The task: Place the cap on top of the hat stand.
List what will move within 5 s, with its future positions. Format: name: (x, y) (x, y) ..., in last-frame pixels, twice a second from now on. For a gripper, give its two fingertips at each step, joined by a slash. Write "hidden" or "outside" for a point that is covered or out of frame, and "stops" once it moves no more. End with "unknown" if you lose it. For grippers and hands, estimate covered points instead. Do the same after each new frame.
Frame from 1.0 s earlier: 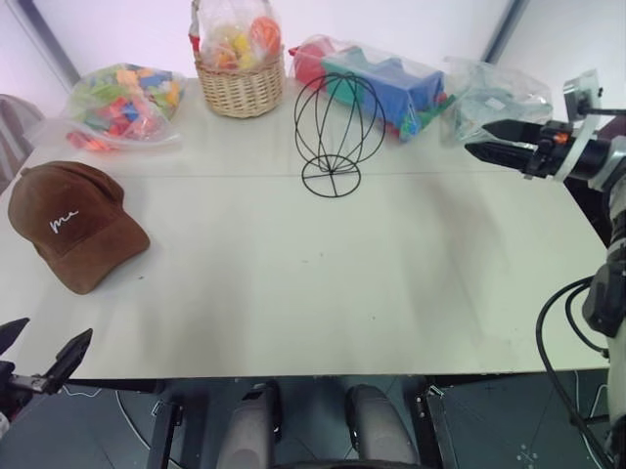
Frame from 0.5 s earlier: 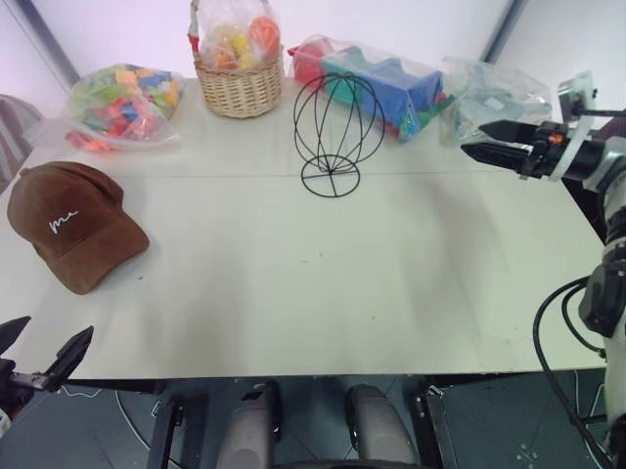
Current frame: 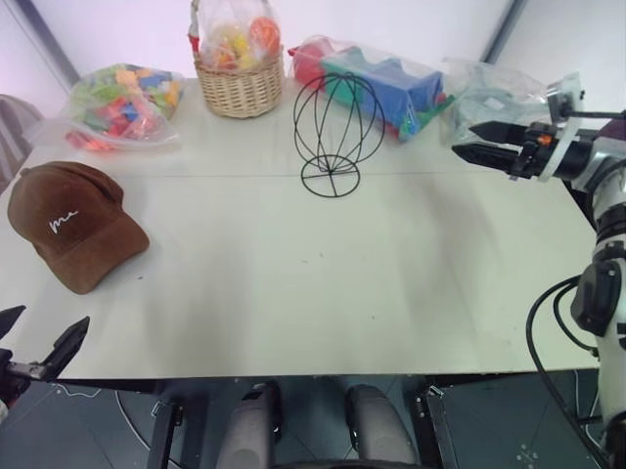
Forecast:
brown baseball cap: (73, 226) (73, 226) (73, 226) (73, 226) (74, 224) (75, 221) (68, 122) (291, 34) (328, 70) (350, 101) (347, 119)
left gripper: (26, 306)/(89, 317) (0, 315)/(40, 327) (0, 299)/(30, 329) (41, 261)/(78, 293) (69, 253)/(95, 274) (90, 251)/(93, 257) (83, 163)/(87, 168) (276, 74)/(278, 80) (320, 110)/(321, 116) (348, 141)/(348, 146) (345, 158)/(346, 162)
right gripper: (468, 128)/(451, 148) (445, 123)/(441, 149) (408, 144)/(421, 179) (393, 161)/(404, 198) (392, 156)/(399, 192) (390, 151)/(395, 187) (446, 113)/(443, 141) (497, 99)/(488, 126) (520, 103)/(508, 130) (532, 106)/(519, 131) (525, 108)/(512, 134)

